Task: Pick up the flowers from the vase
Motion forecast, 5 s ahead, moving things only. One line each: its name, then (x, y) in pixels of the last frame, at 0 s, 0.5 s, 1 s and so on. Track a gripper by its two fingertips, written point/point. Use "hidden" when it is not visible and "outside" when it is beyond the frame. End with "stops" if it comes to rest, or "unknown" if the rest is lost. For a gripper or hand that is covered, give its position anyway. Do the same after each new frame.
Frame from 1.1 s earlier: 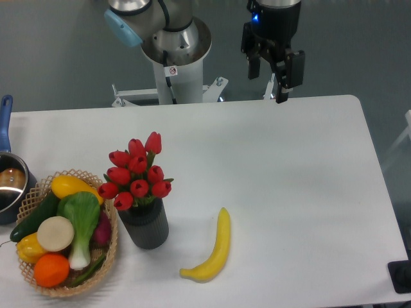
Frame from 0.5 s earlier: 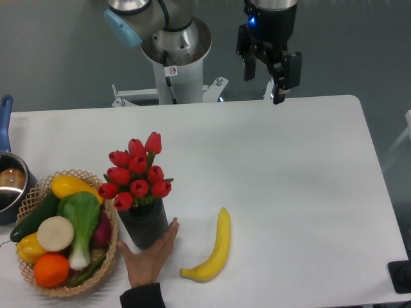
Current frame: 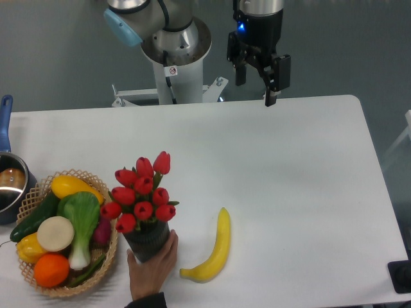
red tulip bouquet: (141, 196) (140, 195) (140, 195) (140, 195) (140, 195) (140, 195) (140, 195) (140, 195) (136, 195) (131, 195) (126, 196)
gripper: (269, 104)/(241, 85) (240, 123)/(208, 104) (217, 133)/(187, 114) (189, 146)/(158, 124) (191, 182)/(162, 156) (182, 205)/(156, 176) (167, 209)/(144, 179) (165, 214)/(141, 183) (157, 221)/(133, 189) (148, 222)/(125, 189) (142, 224)/(123, 196)

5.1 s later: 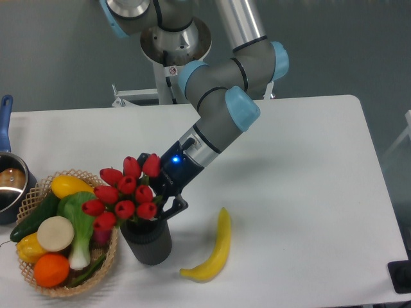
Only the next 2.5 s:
red tulip bouquet: (126, 196) (123, 195) (121, 191) (121, 180) (123, 164) (152, 143)
gripper: (140, 223)/(124, 199) (136, 218)/(125, 203) (133, 215)/(122, 200) (133, 207)/(119, 190) (132, 192)/(116, 175) (150, 174)/(131, 157)

